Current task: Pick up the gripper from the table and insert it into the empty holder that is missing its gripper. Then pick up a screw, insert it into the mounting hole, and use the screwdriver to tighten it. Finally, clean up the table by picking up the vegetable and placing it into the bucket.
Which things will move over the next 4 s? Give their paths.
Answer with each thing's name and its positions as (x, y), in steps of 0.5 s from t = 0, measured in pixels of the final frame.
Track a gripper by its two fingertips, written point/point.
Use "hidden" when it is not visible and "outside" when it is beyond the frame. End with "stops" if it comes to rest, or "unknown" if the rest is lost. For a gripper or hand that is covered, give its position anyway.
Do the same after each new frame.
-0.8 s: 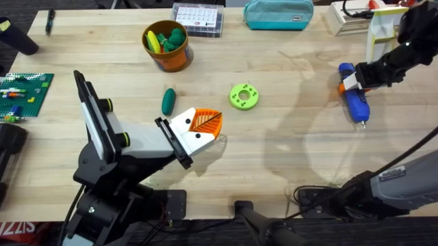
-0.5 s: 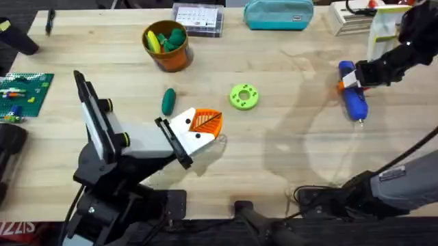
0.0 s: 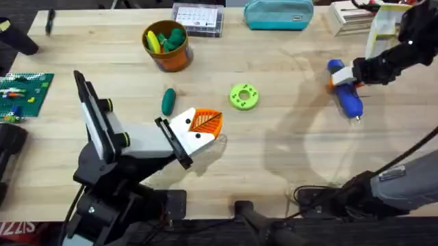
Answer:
right gripper: (330, 85)/(350, 87) (323, 85)/(344, 87) (317, 85)/(337, 86) (312, 87)/(332, 86) (313, 91)/(332, 90) (313, 92)/(330, 90) (315, 88)/(333, 88) (318, 85)/(335, 86) (320, 82)/(337, 84)

